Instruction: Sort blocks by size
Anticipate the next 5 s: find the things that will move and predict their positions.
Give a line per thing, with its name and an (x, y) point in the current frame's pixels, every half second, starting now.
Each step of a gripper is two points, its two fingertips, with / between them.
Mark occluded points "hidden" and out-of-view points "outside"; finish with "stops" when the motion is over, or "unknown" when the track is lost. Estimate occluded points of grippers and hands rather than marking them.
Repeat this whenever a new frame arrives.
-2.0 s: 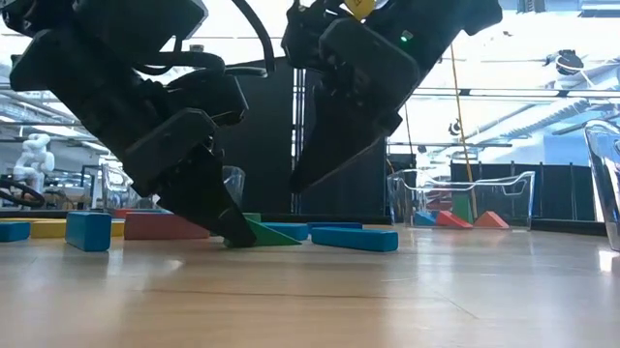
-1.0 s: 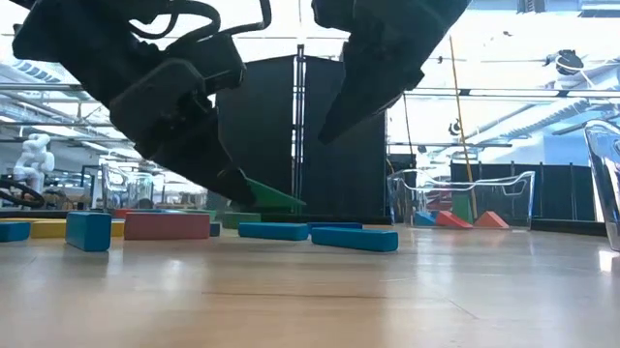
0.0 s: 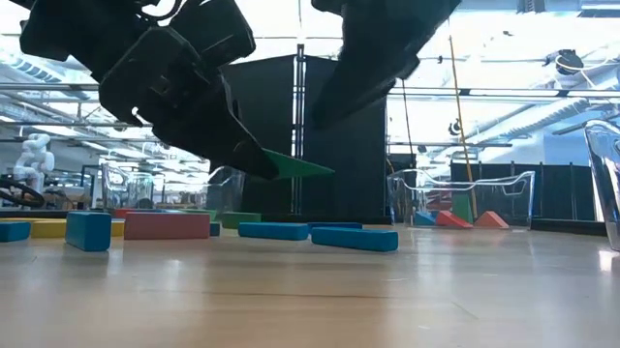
green triangular block: (289, 167) (304, 146) (312, 136) (319, 144) (344, 147) (380, 138) (416, 154) (443, 175) (466, 200) (484, 221) (485, 221)
robot's left gripper: (276, 172)/(275, 172) (290, 154)/(289, 151) (298, 141)/(298, 137) (292, 150)/(295, 144) (262, 148)/(266, 146) (232, 121)/(235, 118) (209, 143)/(213, 142) (209, 143)/(213, 143) (210, 144)/(216, 145) (207, 148)/(212, 150) (204, 150)/(208, 154)
robot's right gripper: (316, 118)/(318, 128) (311, 138)/(311, 146) (310, 141)/(311, 146) (325, 158)/(327, 161) (352, 153)/(355, 153) (385, 130)/(390, 129) (422, 153)/(429, 152) (458, 177)/(466, 178) (465, 190)/(474, 190) (462, 190)/(476, 190) (442, 147)/(456, 147)

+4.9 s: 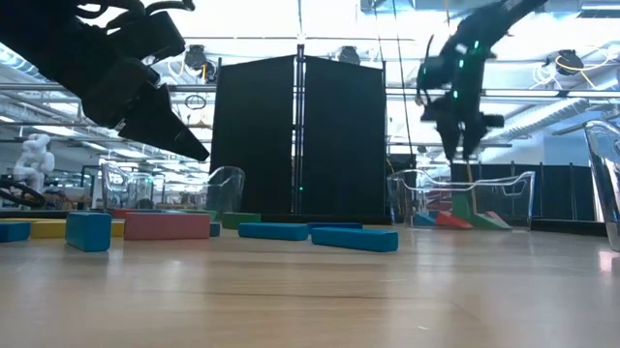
red rectangular block: (167, 226) (167, 226) (167, 226) (167, 226) (167, 226) (167, 226) (167, 226) (173, 221) (205, 195) (237, 168) (270, 152)
robot's left gripper: (204, 151)/(207, 155) (205, 151)/(209, 155) (210, 169)/(213, 169) (207, 175)/(207, 175) (195, 185)/(194, 188) (172, 193)/(165, 195) (158, 202)/(149, 205) (157, 226)/(150, 233) (174, 219)/(172, 220) (226, 177)/(225, 176) (256, 143)/(256, 141)
robot's right gripper: (450, 161)/(464, 160) (411, 111)/(424, 116) (385, 120)/(396, 129) (366, 127)/(375, 139) (331, 148)/(340, 162) (327, 146)/(333, 159) (327, 146)/(334, 160) (327, 145)/(334, 159) (301, 142)/(304, 155) (297, 128)/(298, 142) (294, 121)/(295, 137)

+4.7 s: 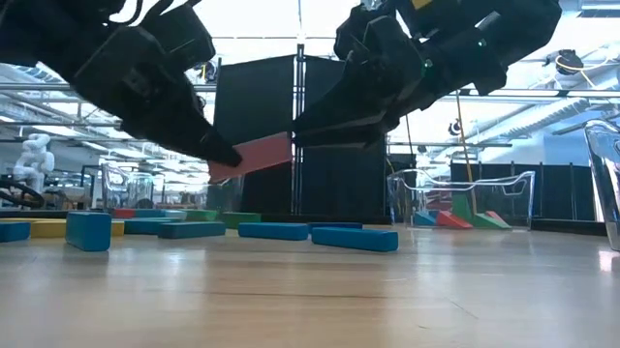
red rectangular block: (250, 158) (284, 148) (318, 139) (395, 121) (536, 90) hidden hidden hidden hidden hidden hidden
robot's left gripper: (240, 162)/(239, 161) (256, 144)/(256, 141) (260, 138)/(260, 134) (241, 168)/(239, 164) (242, 166)/(243, 164) (243, 164)/(245, 162) (243, 163)/(246, 162) (238, 152)/(246, 154) (228, 174)/(236, 177) (215, 165)/(219, 170) (227, 183)/(220, 191)
robot's right gripper: (296, 126)/(297, 141) (293, 120)/(294, 131) (302, 117)/(302, 120) (406, 110)/(405, 113) (545, 72)/(540, 79) outside outside outside outside outside outside

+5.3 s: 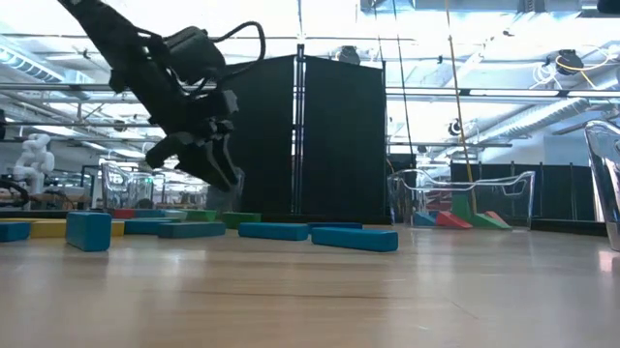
green rectangular block: (241, 220) (241, 220) (253, 221) (272, 192) (292, 155) (309, 121) (319, 89) (330, 57) (329, 58) (332, 60) (388, 50)
clear plastic bin with small blocks: (172, 194) (174, 194) (188, 195) stops
robot's left gripper: (236, 182)/(228, 188) (238, 211)/(230, 218) (242, 228)/(233, 234) (241, 222)/(238, 223) (267, 175)/(265, 176) (303, 122)/(302, 122) (320, 81)/(319, 78) (321, 77)/(321, 74) (321, 78)/(321, 75) (318, 87)/(317, 83) (308, 107)/(305, 102)
robot's right gripper: outside outside outside outside outside/(551, 19) (488, 29)/(485, 44) (398, 41)/(403, 53) (348, 57)/(353, 66) (343, 57)/(346, 63) (345, 59)/(346, 61) (397, 52)/(396, 54)

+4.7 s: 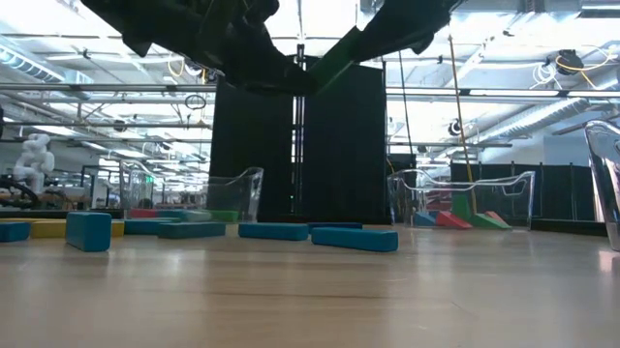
green rectangular block: (335, 61) (423, 43) (494, 28) hidden hidden hidden hidden hidden hidden hidden hidden
long blue block: (4, 232) (4, 232) (4, 232) (4, 232) (4, 232) (4, 232) (4, 232) (4, 232) (4, 232) (4, 232) (30, 199)
robot's left gripper: (316, 92)/(315, 86) (296, 121)/(293, 115) (222, 133)/(217, 125) (162, 109)/(155, 96) (103, 132)/(91, 122) (69, 137)/(54, 126) (20, 149)/(1, 136) outside outside outside outside
robot's right gripper: (355, 54)/(355, 56) (436, 43)/(434, 46) (545, 8)/(539, 18) outside outside outside outside outside outside outside outside

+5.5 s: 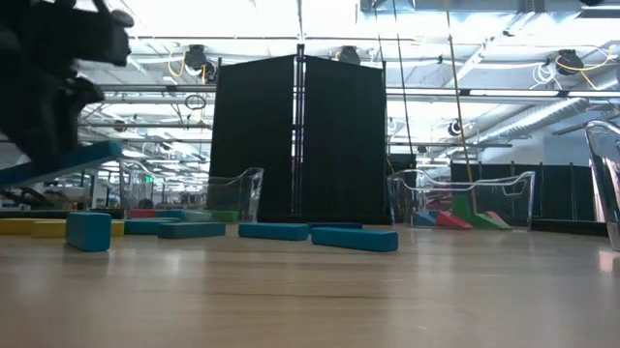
long blue block: (56, 166) (125, 146) (194, 126) (263, 105) (275, 109) (280, 111) (293, 103) (378, 62) (508, 3) hidden hidden
robot's left gripper: (73, 169)/(58, 169) (170, 131)/(164, 132) (225, 98)/(224, 101) (263, 103)/(265, 112) (279, 102)/(282, 112) (280, 101)/(283, 112) (275, 101)/(281, 111) (245, 100)/(251, 113) (240, 94)/(245, 107) (243, 98)/(247, 111) (243, 101)/(247, 112)
robot's right gripper: outside (463, 9)/(462, 32) (397, 26)/(402, 47) (334, 62)/(346, 81) (290, 90)/(305, 108) (285, 93)/(296, 106) (295, 98)/(299, 102) (376, 57)/(378, 61) outside outside outside

